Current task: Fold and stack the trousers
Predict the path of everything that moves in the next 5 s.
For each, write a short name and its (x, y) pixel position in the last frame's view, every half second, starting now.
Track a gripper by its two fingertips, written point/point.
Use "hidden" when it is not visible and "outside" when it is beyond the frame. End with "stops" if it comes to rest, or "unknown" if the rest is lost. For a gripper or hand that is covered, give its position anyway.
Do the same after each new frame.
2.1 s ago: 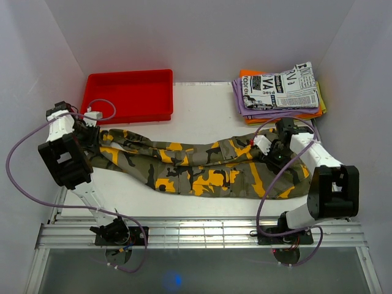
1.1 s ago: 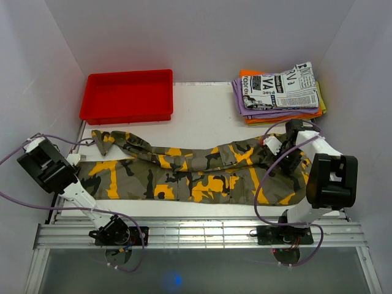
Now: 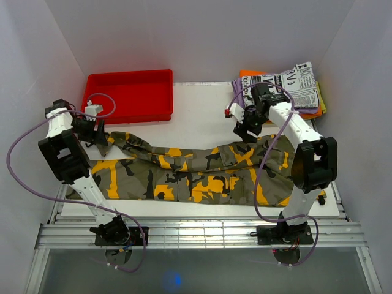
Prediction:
robot's left gripper: (98, 142)/(108, 145) (105, 151)/(112, 152) (105, 150)/(105, 150) (99, 136)/(99, 136) (90, 130)/(90, 130) (84, 131)/(84, 131) (91, 133)/(91, 133) (93, 137)/(93, 137) (90, 131)/(90, 131) (91, 137)/(100, 138) (95, 142)/(103, 146)
robot's right gripper: (245, 142)/(248, 129) (235, 154)/(235, 142) (232, 144)/(233, 131) (230, 146)/(230, 141) (236, 138)/(236, 138) (245, 132)/(246, 127) (219, 149)/(219, 135) (219, 148)/(219, 148) (248, 132)/(248, 132) (259, 152)/(259, 151) (255, 145)/(256, 144)

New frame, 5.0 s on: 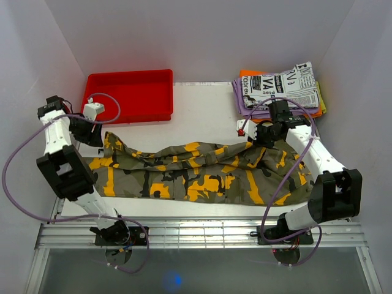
camouflage trousers: (199, 172) (199, 172) (199, 172) (199, 172) (199, 170) (199, 166) (199, 167) (197, 171) (196, 163) stops
robot's left gripper: (95, 141)/(103, 145) (106, 152)/(113, 161) (115, 155)/(120, 167) (117, 159)/(121, 169) (118, 155)/(118, 155) (100, 123)/(100, 123) (82, 128)/(82, 128) (88, 149)/(88, 149) (81, 117)/(91, 119) (93, 132)/(107, 133) (120, 154)/(123, 154)
robot's right gripper: (256, 145)/(256, 144) (255, 144)/(255, 144) (253, 138)/(253, 138) (253, 137)/(253, 137) (253, 136)/(254, 136) (251, 127)/(251, 127) (252, 134)/(252, 133) (247, 146)/(247, 145) (228, 119)/(236, 104) (255, 136)/(265, 123) (286, 159)/(291, 156)

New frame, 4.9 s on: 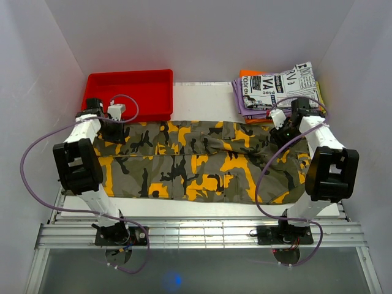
camouflage trousers: (196, 162) (198, 168) (200, 171) (200, 171) (200, 173) stops
robot's left gripper: (119, 143)/(125, 143) (119, 163)/(121, 163) (114, 152)/(126, 153) (114, 138)/(127, 142) (115, 159)/(118, 160) (92, 118)/(110, 122) (92, 89)/(107, 92) (96, 109)/(109, 111) (94, 124)/(104, 125) (90, 125)/(99, 124) (88, 130)/(96, 128)
robot's right gripper: (280, 151)/(286, 146) (303, 170)/(307, 168) (294, 163)/(307, 155) (287, 152)/(296, 146) (274, 162)/(280, 157) (278, 129)/(293, 116) (300, 129)/(311, 119) (300, 151)/(307, 141) (303, 154)/(303, 154) (300, 149)/(301, 149) (303, 146)/(303, 145)

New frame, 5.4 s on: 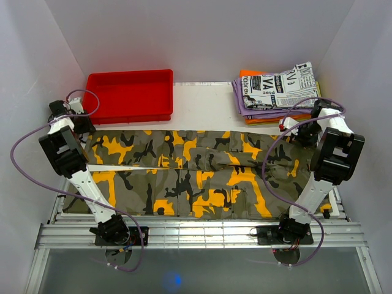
camouflage trousers: (198, 175) (198, 171) (199, 179) (199, 186) (199, 187) (199, 181) (199, 180) (199, 180) (199, 180) (199, 181) (201, 187)
robot's left gripper: (92, 130)/(96, 129) (93, 126)/(93, 126) (61, 137)/(61, 137) (77, 189)/(77, 189) (87, 170)/(87, 170) (80, 166)/(80, 166) (69, 170)/(80, 182) (76, 178)/(83, 193) (77, 181)/(77, 181) (62, 157)/(62, 157) (83, 216)/(83, 216)
robot's right gripper: (303, 145)/(303, 145) (306, 136)/(306, 136) (318, 146)/(319, 145) (318, 189)/(318, 189) (314, 180)/(314, 179) (313, 168)/(314, 167) (316, 165)/(316, 164) (315, 167)/(315, 166) (318, 158)/(318, 157) (324, 151)/(324, 151) (319, 194)/(319, 193)

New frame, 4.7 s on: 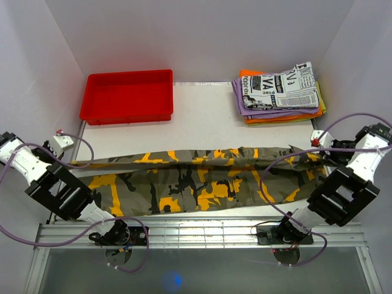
camouflage trousers: (199, 181) (201, 183) (202, 174) (202, 165) (203, 169) stops
robot's left gripper: (61, 166)/(61, 166) (83, 217)/(83, 217) (74, 176)/(74, 176) (71, 162)/(71, 162) (74, 186)/(75, 187) (66, 150)/(77, 163) (165, 150)/(169, 164) (183, 170)/(186, 180) (181, 173)/(186, 182) (179, 172)/(186, 178) (180, 171)/(186, 177)
robot's right gripper: (325, 161)/(325, 161) (319, 193)/(320, 192) (314, 166)/(314, 165) (317, 160)/(317, 160) (313, 179)/(313, 177) (324, 170)/(327, 153) (314, 180)/(315, 167) (284, 193)/(283, 181) (278, 185)/(278, 181) (279, 177)/(279, 177) (274, 196)/(274, 196)

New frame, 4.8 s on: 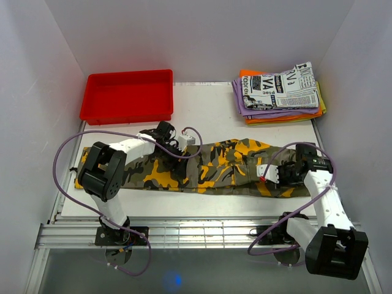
robot's left gripper: (179, 172)/(186, 178) (186, 166)/(191, 174) (208, 175)/(209, 185) (219, 181)/(219, 191) (224, 186)/(224, 189) (225, 186)/(225, 186) (219, 194)/(219, 194) (218, 192)/(218, 192) (212, 188)/(212, 193) (210, 180)/(212, 187) (204, 174)/(207, 180)
robot's right gripper: (278, 181)/(278, 181) (273, 195)/(273, 195) (273, 194)/(273, 194) (273, 194)/(273, 193) (272, 194)/(273, 194) (272, 194)/(272, 193) (271, 193)/(271, 193) (274, 190)/(274, 190) (278, 193)/(279, 176) (301, 188)/(305, 176) (310, 199)/(313, 186)

